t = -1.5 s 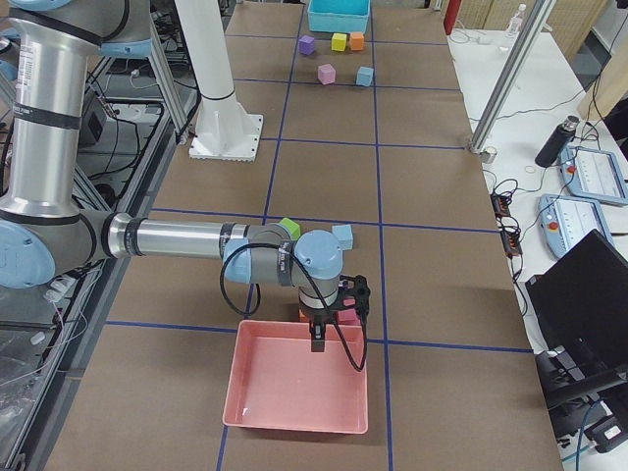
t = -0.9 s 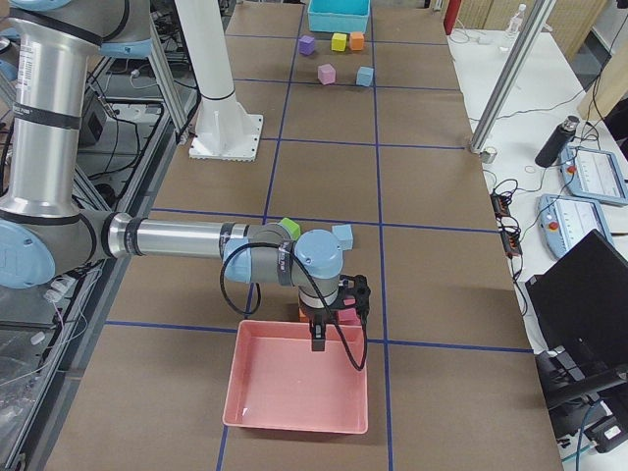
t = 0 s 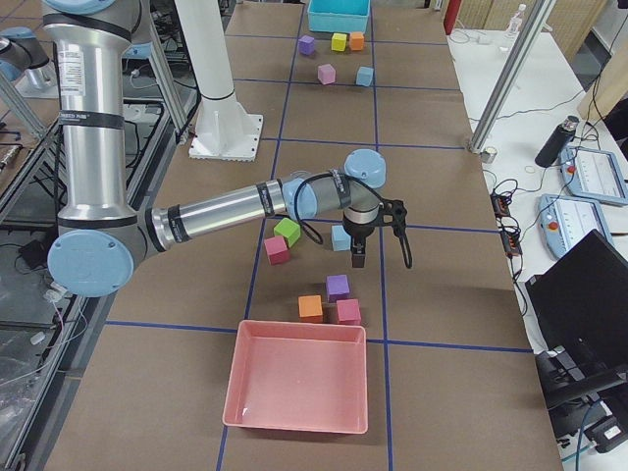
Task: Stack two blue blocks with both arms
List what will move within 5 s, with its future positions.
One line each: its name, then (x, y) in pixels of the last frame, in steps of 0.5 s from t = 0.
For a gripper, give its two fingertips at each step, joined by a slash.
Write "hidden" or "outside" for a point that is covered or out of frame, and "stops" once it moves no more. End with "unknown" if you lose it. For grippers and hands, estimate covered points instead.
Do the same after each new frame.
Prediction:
light blue block: (341, 237) (341, 237) (341, 237) (341, 237) (341, 237) (345, 225) (348, 212) (350, 180) (349, 137) (343, 133) (341, 134)
robot's right gripper: (355, 239)/(356, 268) (352, 204)/(353, 228) (348, 207)/(350, 229) (342, 217)/(346, 239) (339, 227)/(343, 248) (338, 232)/(342, 249) (341, 215)/(345, 227) (348, 162)/(351, 174) (348, 136)/(348, 145) (341, 132)/(341, 141) (335, 134)/(335, 142)

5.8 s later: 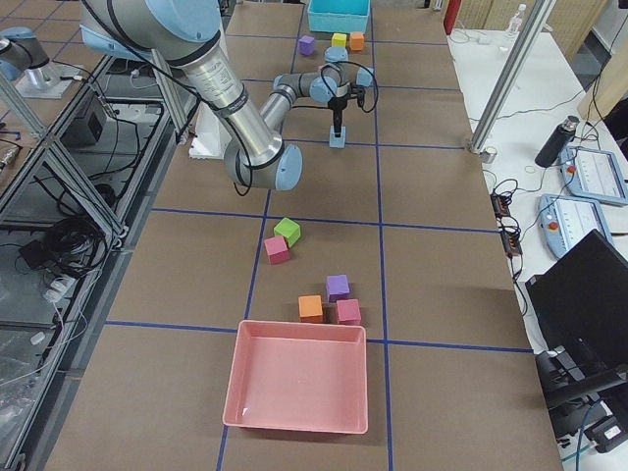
robot's left gripper: outside outside outside (379, 6)/(370, 14) (373, 31)/(365, 40) (368, 52)/(360, 61) (369, 60)/(366, 70) (367, 66)/(363, 76) (365, 71)/(360, 81) (365, 75)/(360, 85) (363, 78)/(360, 84)
robot's right gripper: (338, 122)/(338, 137) (361, 114)/(360, 130) (382, 160)/(386, 180) (371, 237)/(382, 264) (323, 299)/(331, 332) (312, 308)/(319, 342) stops

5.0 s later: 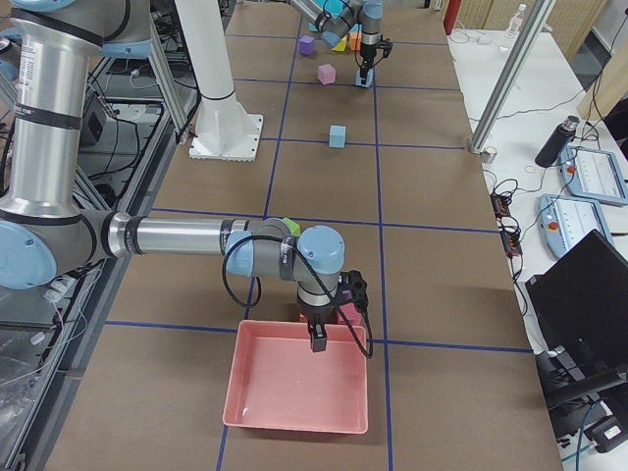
light blue block: (364, 78) (355, 93) (347, 109) (340, 120) stops
robot's left gripper: (363, 78)/(360, 84) (362, 79)/(361, 86) (346, 106)/(347, 114) (337, 121)/(337, 130) (336, 122)/(336, 130) (336, 122)/(336, 130) (336, 122)/(336, 131) (336, 122)/(336, 131) (336, 123)/(336, 131) (336, 120)/(336, 131) (337, 111)/(336, 123)

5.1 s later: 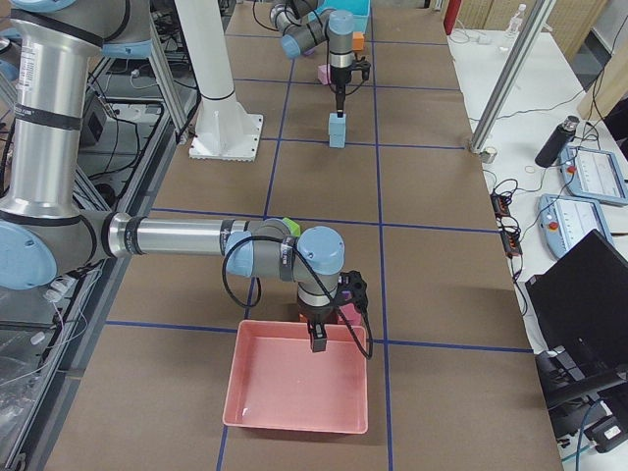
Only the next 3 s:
robot's left gripper: (339, 104)/(338, 116) (357, 73)/(353, 84) (373, 29)/(366, 40) outside/(366, 2) outside stops

